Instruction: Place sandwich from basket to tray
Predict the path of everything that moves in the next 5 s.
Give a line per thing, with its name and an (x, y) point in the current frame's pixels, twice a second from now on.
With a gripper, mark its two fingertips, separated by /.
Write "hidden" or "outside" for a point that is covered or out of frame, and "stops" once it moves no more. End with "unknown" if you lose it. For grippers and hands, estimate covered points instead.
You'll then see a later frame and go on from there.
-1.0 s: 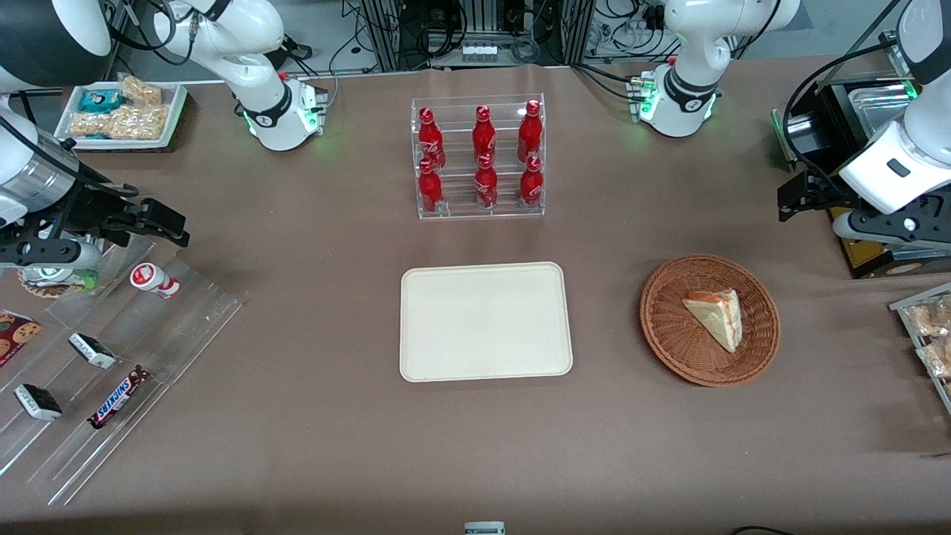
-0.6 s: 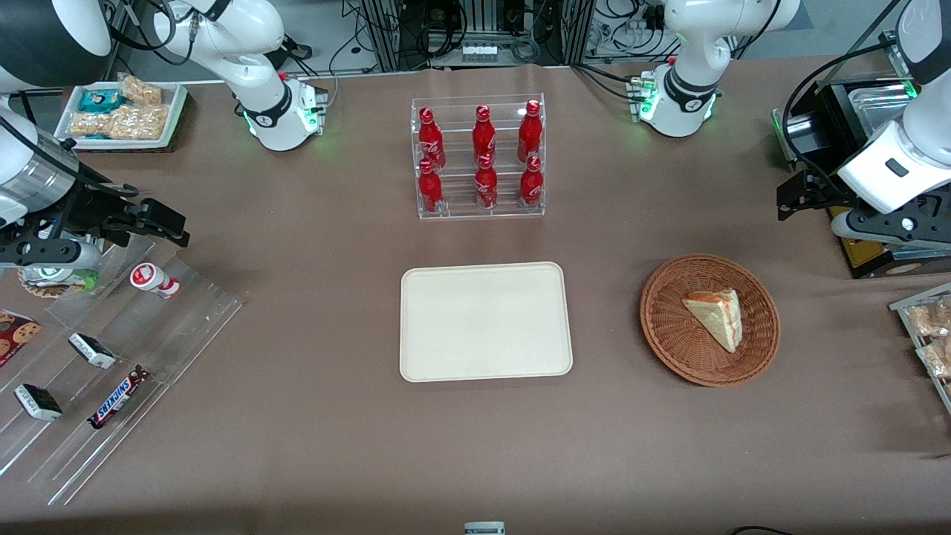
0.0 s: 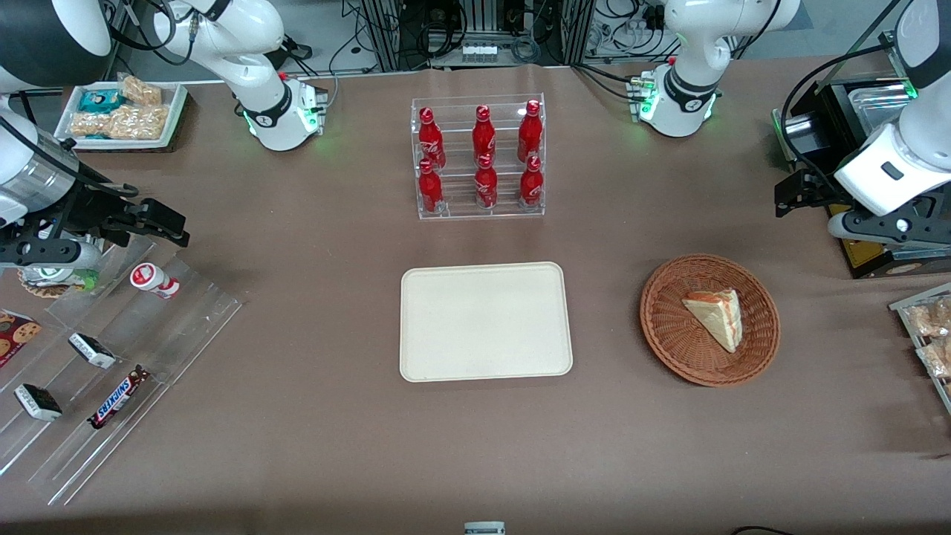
triangular sandwich: (716, 317) (716, 317) (716, 317) (716, 317) (716, 317) (708, 326) (647, 332) (553, 336) (489, 332) (482, 330) (478, 328)
gripper: (780, 212)/(841, 219) (748, 262)/(801, 265) (726, 295)/(771, 291) (719, 320)/(747, 292) (709, 317)/(729, 293) (722, 318)/(728, 311) (640, 323)/(646, 320) (537, 320)/(543, 318) (484, 308)/(490, 308) (478, 311)/(487, 310) (470, 302)/(509, 293)

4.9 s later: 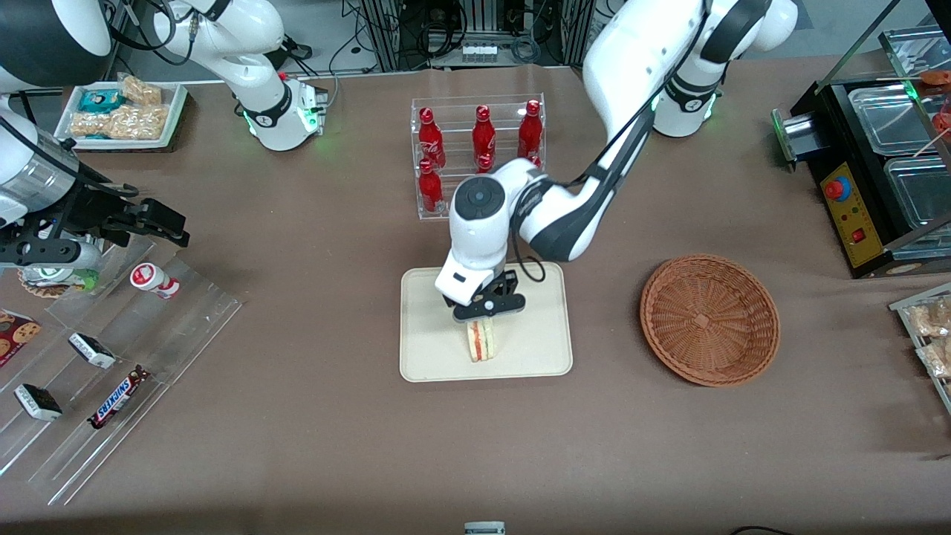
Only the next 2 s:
gripper: (465, 308)/(496, 302) (529, 302)/(575, 284) (636, 304)/(684, 285) (715, 268)/(768, 255) (763, 219)/(823, 220)

